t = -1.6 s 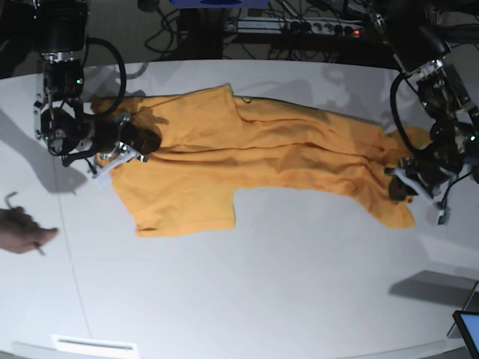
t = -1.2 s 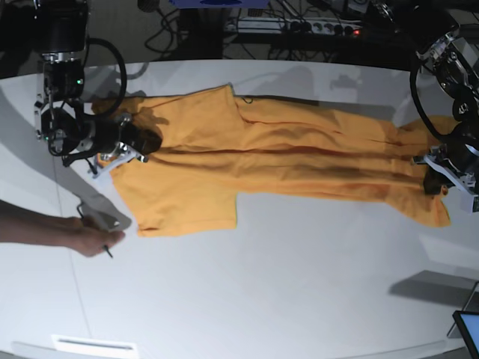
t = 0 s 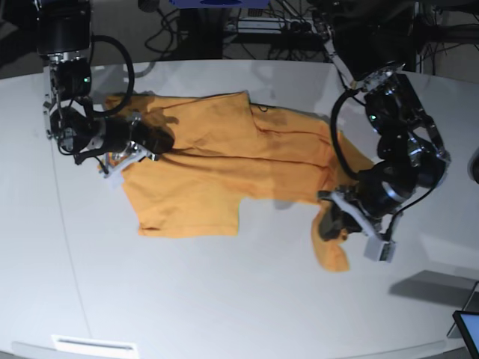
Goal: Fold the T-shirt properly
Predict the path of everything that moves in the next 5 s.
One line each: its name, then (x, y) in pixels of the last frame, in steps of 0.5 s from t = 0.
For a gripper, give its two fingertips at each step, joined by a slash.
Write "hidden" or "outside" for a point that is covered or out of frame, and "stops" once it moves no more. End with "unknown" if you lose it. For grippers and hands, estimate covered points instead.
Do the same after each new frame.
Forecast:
orange T-shirt: (222, 165) (216, 163) (211, 162) (210, 162) (210, 162) (210, 162) (210, 162) (210, 162) (208, 161) (203, 160) (193, 160)
robot's left gripper: (321, 230)/(317, 229) (266, 211)/(263, 210) (244, 184)/(241, 183) (222, 179)/(219, 179) (230, 194)/(203, 186) (238, 223)/(208, 215) (287, 207)/(255, 192) (304, 197)/(272, 186) (297, 215)/(265, 204) (316, 210)/(284, 199) (318, 212)/(285, 201)
robot's right gripper: (167, 141)/(167, 141) (168, 141)/(168, 141) (168, 142)/(168, 142) (168, 142)/(168, 141) (168, 142)/(168, 142) (168, 142)/(167, 142) (167, 142)/(167, 142) (167, 142)/(166, 142) (167, 142)/(166, 142) (140, 149)/(134, 145) (148, 168)/(142, 165)

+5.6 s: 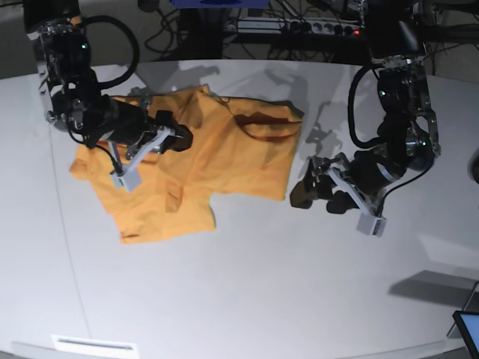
robot's left gripper: (324, 206)/(293, 198) (343, 211)/(310, 203) (333, 201)/(298, 187) (332, 201)/(297, 187) (334, 207)/(298, 193) (334, 206)/(299, 192) (318, 179)/(286, 169) (324, 184)/(300, 178) (321, 176)/(306, 174) (309, 169)/(299, 172) (292, 175)/(281, 178)
robot's right gripper: (189, 145)/(182, 144) (244, 123)/(237, 123) (253, 121)/(246, 120) (280, 127)/(272, 127) (261, 126)/(256, 125) (262, 112)/(258, 112) (262, 123)/(257, 121) (257, 121)/(253, 120) stops

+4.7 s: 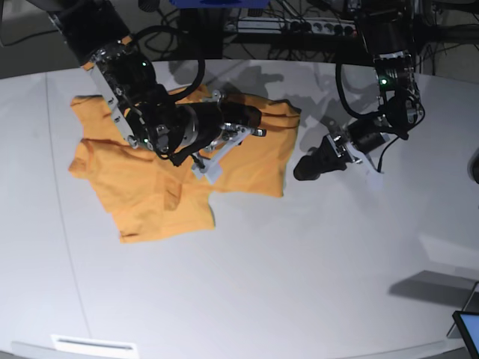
orange T-shirt: (179, 157) (178, 157) (174, 157) (166, 155) (192, 166) (245, 175) (237, 193) (228, 212) (205, 203) (181, 196) (179, 194)
robot's left gripper: (308, 171)/(298, 174) (284, 175)/(273, 177) (258, 176)/(246, 178) (262, 177)/(262, 177) (303, 194)/(303, 194) (366, 193)/(365, 193) (359, 216)/(359, 217) (291, 266)/(290, 266) (211, 261)/(210, 261) (147, 222)/(146, 222) (153, 213)/(151, 213)
robot's right gripper: (257, 121)/(252, 120) (257, 122)/(252, 121) (257, 122)/(252, 121) (257, 122)/(252, 121) (257, 122)/(252, 121) (252, 123)/(247, 122) (252, 122)/(247, 121) (235, 116)/(230, 114) (223, 112)/(218, 111) (203, 125)/(199, 124) (153, 142)/(149, 139)

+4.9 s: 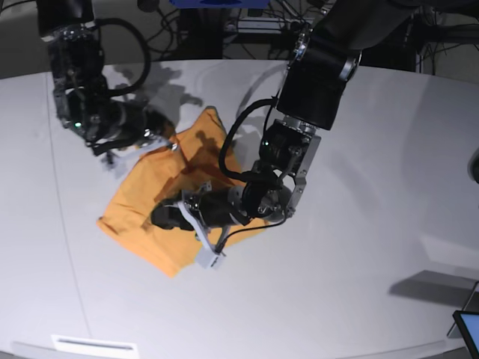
orange T-shirt: (183, 196) (164, 187) (158, 178) (153, 171) (153, 171) (153, 171) (153, 171) (152, 171) (150, 171) (144, 172) (148, 179)
robot's left gripper: (154, 217)/(153, 216) (123, 200)/(121, 199) (111, 169)/(110, 168) (163, 199)/(162, 199) (221, 258)/(212, 256) (300, 251)/(291, 253) (309, 228)/(300, 230) (296, 222)/(284, 221) (296, 222)/(284, 221) (296, 221)/(284, 220) (297, 218)/(285, 217)
robot's right gripper: (168, 137)/(163, 135) (122, 153)/(119, 149) (97, 160)/(95, 156) (98, 162)/(95, 158) (98, 164)/(95, 160) (99, 183)/(96, 180) (107, 210)/(104, 209) (174, 199)/(171, 199) (175, 176)/(172, 175) (157, 162)/(156, 161) (173, 169)/(171, 168)

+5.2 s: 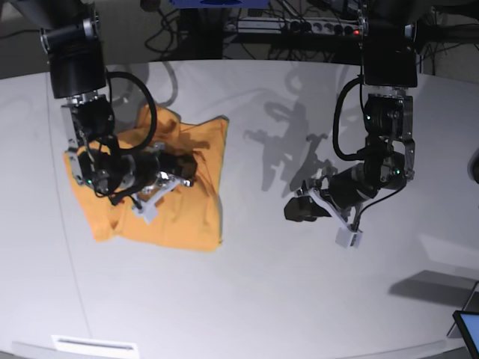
orange T-shirt: (153, 183) (196, 171) (208, 167) (195, 186) stops
robot's left gripper: (295, 214)/(284, 213) (295, 210)/(284, 209) (296, 211)/(285, 209) (302, 225)/(290, 222) (351, 224)/(338, 222) (357, 202)/(354, 201) (367, 203)/(363, 202) (370, 175)/(366, 175) (359, 137)/(356, 137) (333, 87)/(329, 86) (271, 23)/(267, 21)
robot's right gripper: (191, 165)/(190, 164) (237, 144)/(235, 144) (240, 142)/(238, 142) (226, 168)/(224, 168) (185, 186)/(183, 185) (111, 174)/(110, 172) (61, 154)/(60, 152) (2, 134)/(1, 132) outside outside outside

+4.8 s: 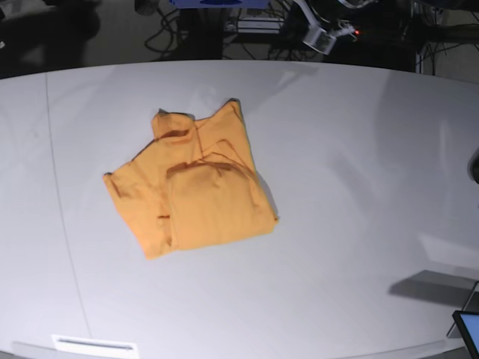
robot's left gripper: (280, 33)/(277, 31) outside outside outside outside (289, 6)/(286, 6) (286, 13)/(284, 13) (285, 17)/(283, 17) (279, 17)/(276, 17) stops
robot's right gripper: outside (44, 4)/(43, 3) outside outside outside (113, 18)/(111, 18) (112, 7)/(110, 7) (105, 10)/(103, 10) stops

